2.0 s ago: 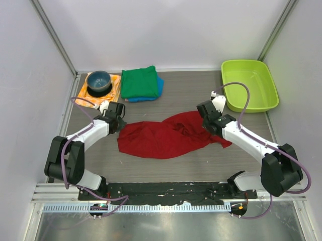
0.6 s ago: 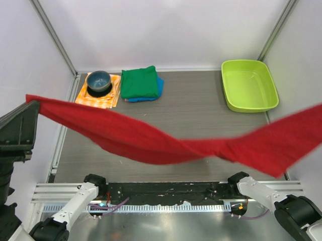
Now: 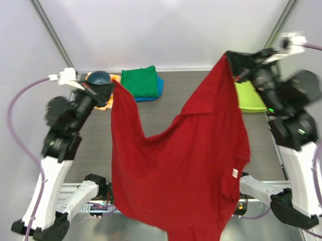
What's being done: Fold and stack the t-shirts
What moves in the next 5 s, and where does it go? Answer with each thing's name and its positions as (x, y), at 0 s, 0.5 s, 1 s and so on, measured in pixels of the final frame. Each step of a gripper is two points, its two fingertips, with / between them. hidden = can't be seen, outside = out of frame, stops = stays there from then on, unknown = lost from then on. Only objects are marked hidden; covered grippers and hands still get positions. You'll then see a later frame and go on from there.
red t-shirt: (181, 163) (171, 151) (170, 142) (168, 136) stops
robot's left gripper: (114, 82)/(114, 82) (123, 102)/(123, 102) (114, 94)/(114, 94) (112, 95)/(113, 92) (101, 93)/(109, 78) (120, 123)/(131, 112) (126, 128)/(136, 117) stops
robot's right gripper: (228, 51)/(228, 51) (212, 73)/(212, 73) (210, 57)/(210, 57) (193, 50)/(199, 51) (192, 63)/(208, 66) (189, 76)/(201, 80) (182, 83)/(189, 87) (182, 89)/(190, 93) (184, 91)/(189, 94) (186, 92)/(186, 92) (177, 77)/(178, 77)

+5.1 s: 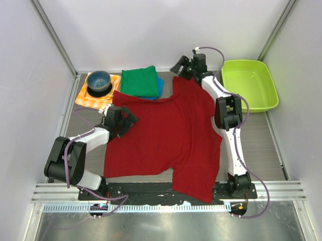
robot's right gripper: (170, 71)/(177, 75) (180, 78)/(194, 82) (209, 98)/(223, 104) (212, 108)/(219, 111) (214, 110)/(214, 110) (202, 98)/(218, 101) (208, 103)/(224, 108) (194, 98)/(207, 103) (189, 90)/(203, 95) (183, 84)/(195, 89) (190, 87)/(205, 91)

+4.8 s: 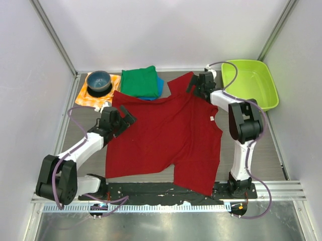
red t-shirt: (168, 134) (168, 134) (168, 133) (169, 130) (170, 127) stops
robot's left gripper: (124, 129)/(136, 119) (117, 137)/(130, 127) (120, 144)/(133, 134) (122, 135)/(136, 126) (122, 132)/(135, 122) (113, 152)/(127, 142) (109, 166)/(121, 155) (109, 165)/(117, 159) (114, 159)/(114, 159) (116, 152)/(116, 152) (119, 149)/(119, 149)
robot's right gripper: (187, 90)/(201, 94) (186, 120)/(203, 122) (193, 136)/(210, 139) (193, 132)/(210, 135) (196, 125)/(212, 129) (191, 138)/(208, 140) (191, 140)/(208, 143) (192, 141)/(209, 143) (193, 145)/(210, 147) (198, 162)/(216, 166) (199, 172)/(215, 179)

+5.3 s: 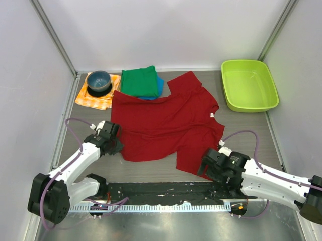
red t-shirt: (171, 126) (171, 126) (171, 126) (169, 122) (168, 118) (167, 116) stops
robot's left gripper: (120, 149)/(120, 149) (120, 149)/(121, 149) (121, 148)/(121, 148) (116, 141)/(116, 141) (108, 135)/(108, 135) (108, 132)/(108, 132) (112, 126)/(112, 126) (112, 126)/(113, 126) (115, 125)/(115, 125) (110, 128)/(120, 116) (114, 128)/(124, 115)
robot's right gripper: (199, 174)/(213, 181) (202, 175)/(212, 181) (206, 175)/(206, 175) (207, 149)/(207, 149) (223, 135)/(223, 135) (219, 123)/(219, 123) (217, 120)/(217, 120) (212, 115)/(212, 115) (203, 106)/(204, 106) (188, 95)/(200, 99) (188, 100)/(205, 105)

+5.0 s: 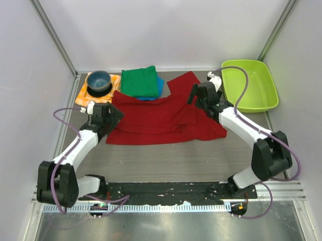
robot's left gripper: (113, 127)/(123, 114) (121, 138)/(131, 126) (120, 139)/(130, 128) (119, 140)/(129, 129) (117, 144)/(127, 132) (115, 146)/(126, 135) (115, 146)/(126, 135) (123, 129)/(133, 118) (138, 131)/(149, 121) (138, 130)/(149, 120) (128, 140)/(141, 132)
robot's right gripper: (190, 99)/(206, 104) (168, 123)/(184, 125) (153, 134)/(167, 134) (148, 136)/(162, 137) (145, 136)/(159, 137) (147, 123)/(160, 125) (149, 107)/(163, 108) (159, 122)/(174, 121) (173, 120)/(188, 121) (186, 130)/(201, 133) (191, 132)/(206, 136)

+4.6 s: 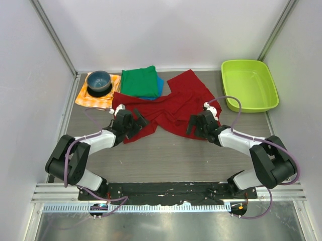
red t-shirt: (170, 111) (168, 114) (169, 117) stops
robot's left gripper: (137, 131)/(149, 122) (126, 143)/(139, 134) (116, 147)/(129, 137) (114, 140)/(126, 129) (116, 139)/(129, 129) (116, 138)/(129, 128) (117, 138)/(129, 128) (117, 138)/(129, 128) (117, 139)/(130, 129) (125, 139)/(137, 129) (127, 139)/(139, 129)
robot's right gripper: (187, 131)/(203, 134) (192, 134)/(208, 138) (201, 146)/(218, 151) (197, 129)/(213, 135) (194, 125)/(202, 128) (196, 126)/(199, 127) (195, 122)/(195, 122) (177, 100)/(181, 102) (178, 103)/(191, 108) (194, 117)/(209, 123) (195, 130)/(210, 136)

